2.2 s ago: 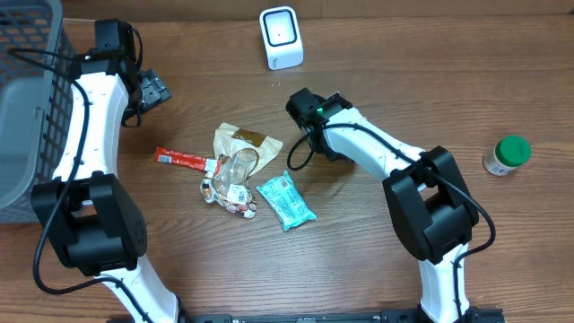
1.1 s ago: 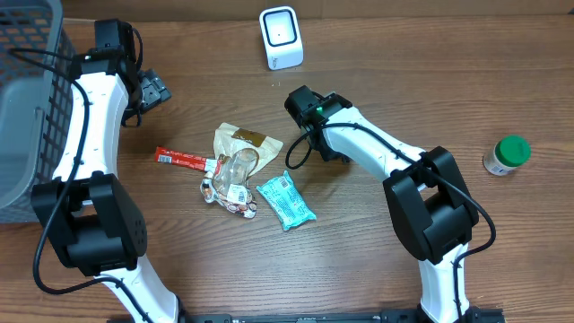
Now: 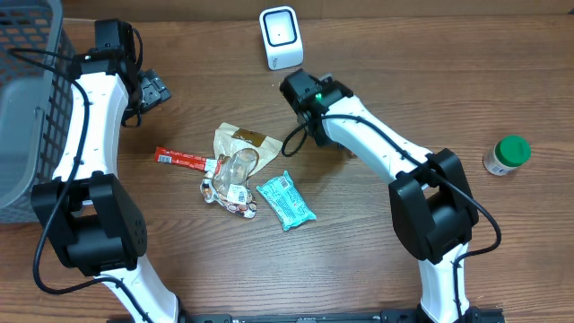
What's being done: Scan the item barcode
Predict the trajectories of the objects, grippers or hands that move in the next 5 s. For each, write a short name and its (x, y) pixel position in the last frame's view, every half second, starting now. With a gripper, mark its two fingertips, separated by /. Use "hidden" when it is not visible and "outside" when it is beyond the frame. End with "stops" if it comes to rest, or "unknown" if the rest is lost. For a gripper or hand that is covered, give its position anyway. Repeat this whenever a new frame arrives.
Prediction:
robot's right gripper: (341, 130)/(354, 123) (339, 124)/(380, 116) (338, 127)/(372, 126) (339, 133)/(367, 131) (341, 136)/(365, 135) (343, 138)/(364, 137) (348, 144)/(363, 143) (345, 131)/(356, 130) (342, 114)/(370, 113) (388, 111)/(388, 111) (379, 121)/(379, 121)

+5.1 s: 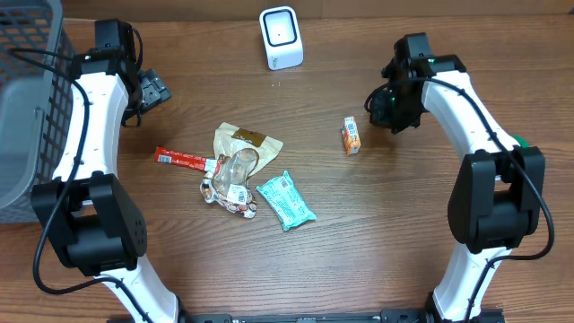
small orange box: (351, 135) (351, 135) (351, 135) (349, 135) (336, 136) (326, 137) stops
robot's right gripper: (376, 123)/(376, 123) (373, 127)/(373, 127) (364, 134)/(364, 134) (360, 134)/(360, 134) (354, 135)/(354, 135) (326, 136)/(334, 137) (329, 132)/(344, 132) (332, 134)/(341, 134) (332, 140)/(339, 140) (329, 142)/(335, 142) (333, 138)/(333, 138)

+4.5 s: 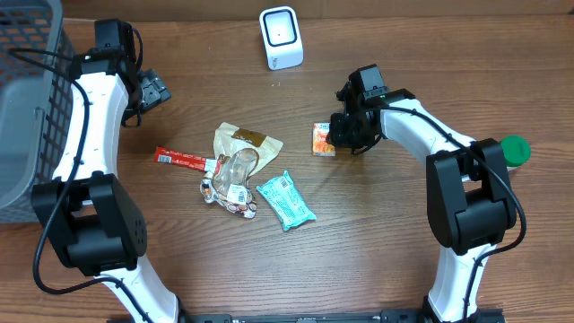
small orange box: (324, 139) (326, 136) (341, 57) (350, 10) hidden (297, 3) hidden hidden (309, 14) (373, 68) (427, 117)
robot's right gripper: (329, 142)/(335, 142) (333, 138)/(333, 138) (340, 66)/(340, 66) outside outside outside (295, 11)/(295, 11) (300, 17)/(300, 17) (310, 21)/(310, 21) (387, 79)/(387, 79) (453, 117)/(453, 117)

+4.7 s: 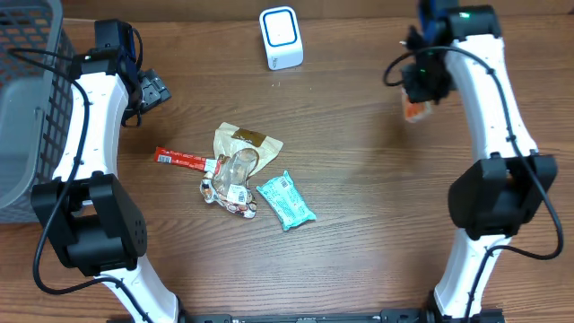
small orange box: (416, 104) (434, 125) (453, 147) (460, 155) stops
teal packet: (286, 201) (286, 201) (286, 201) (286, 201) (286, 201) (286, 201) (286, 201) (292, 189) (299, 177) (310, 163) (333, 150)
robot's right gripper: (421, 98)/(421, 98) (462, 123)/(467, 123) (432, 110)/(454, 114) (337, 113)/(356, 110) (218, 146)/(236, 130) (184, 200)/(209, 165) (237, 203)/(244, 194) (273, 223)/(280, 214) (289, 212)/(295, 202) (317, 171)/(325, 165) (328, 162)/(338, 156)

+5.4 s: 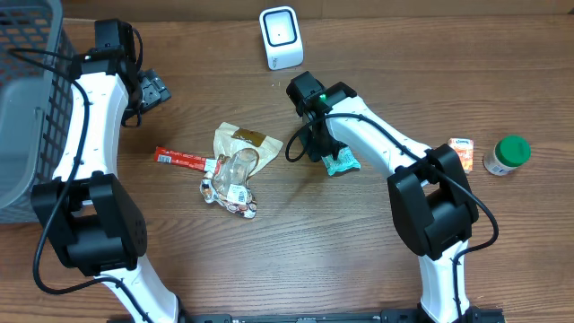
robot's right gripper: (319, 154)/(335, 145) (320, 155)/(331, 150) (326, 154)/(329, 153) (325, 155)/(330, 152) (324, 158)/(332, 154) (324, 156)/(329, 154) (326, 158)/(330, 156) (326, 165)/(337, 160) (328, 172)/(343, 165) (329, 175)/(344, 168) (337, 169)/(340, 168)

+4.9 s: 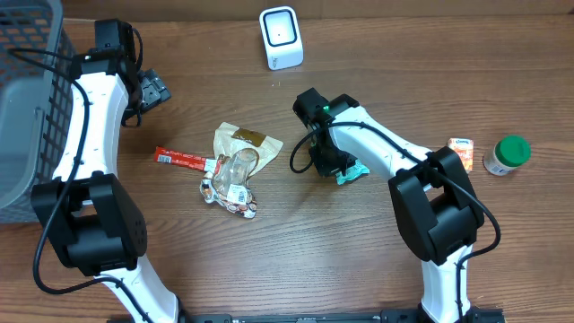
teal packet: (340, 157) (318, 146) (295, 118) (273, 64) (258, 20) (272, 19) (277, 34) (278, 49) (283, 52) (286, 49) (286, 28)
robot's right gripper: (337, 170)/(341, 168) (327, 162)/(327, 162) (294, 136)/(294, 136) (268, 44)/(268, 44) (257, 26)/(257, 26) (277, 20)/(277, 20) (278, 46)/(278, 46) (283, 55)/(283, 55) (291, 58)/(291, 59) (292, 58)/(292, 58) (292, 42)/(292, 42)

